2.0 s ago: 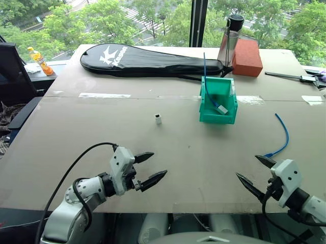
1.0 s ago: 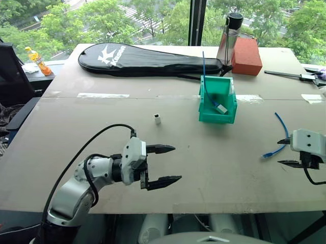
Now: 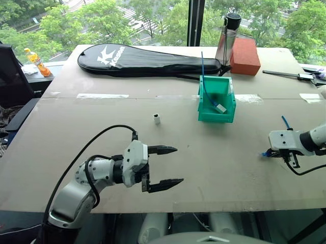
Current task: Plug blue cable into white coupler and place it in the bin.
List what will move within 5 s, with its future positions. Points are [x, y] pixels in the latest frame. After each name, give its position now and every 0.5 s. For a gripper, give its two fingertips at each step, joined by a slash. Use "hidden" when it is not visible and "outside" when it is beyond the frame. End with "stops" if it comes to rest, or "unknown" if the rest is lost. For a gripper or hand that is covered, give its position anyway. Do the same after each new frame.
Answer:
blue network cable: [286, 140] [253, 136] [218, 133] [218, 137] [218, 138] [235, 129] [244, 115] [245, 111] [244, 112] [247, 108] [250, 107]
left gripper: [178, 149]/[184, 179] [172, 144]/[180, 171] [167, 136]/[176, 160] [184, 130]/[189, 152] [193, 141]/[195, 148] [206, 132]/[207, 137] [213, 121]/[215, 126] [213, 116]/[215, 123] [211, 116]/[214, 124] [195, 105]/[202, 121] [149, 101]/[160, 112]
right gripper: [266, 151]/[265, 156] [230, 140]/[229, 153] [193, 129]/[192, 152] [232, 135]/[222, 160] [248, 142]/[232, 164] [238, 141]/[221, 149] [228, 128]/[217, 128] [220, 114]/[216, 114] [219, 116]/[216, 116] [219, 115]/[216, 115] [222, 114]/[219, 114]

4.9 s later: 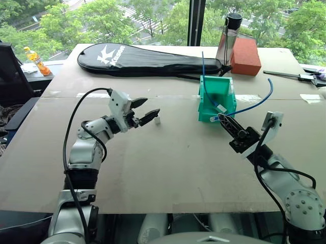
blue network cable: [249, 106] [252, 107] [256, 103] [237, 89] [201, 92] [186, 98] [182, 102] [180, 105] [181, 84] [184, 58] [196, 48]
small white coupler: [158, 119] [159, 119] [162, 120] [179, 130] [192, 138] [193, 138] [193, 138] [193, 138] [198, 121] [203, 100] [214, 90]
left gripper: [148, 99]/[160, 109] [153, 110]/[161, 121] [161, 115]/[166, 122] [181, 128]/[184, 135] [193, 136]/[196, 142] [194, 136]/[197, 142] [194, 136]/[197, 142] [194, 136]/[197, 142] [199, 119]/[202, 125] [205, 99]/[209, 103] [205, 91]/[211, 97]
right gripper: [221, 114]/[218, 114] [223, 115]/[220, 116] [223, 115]/[220, 116] [212, 118]/[209, 121] [199, 125]/[198, 129] [193, 128]/[192, 133] [191, 130]/[190, 134] [191, 130]/[192, 135] [212, 127]/[206, 135] [237, 122]/[223, 135] [259, 125]/[241, 138]

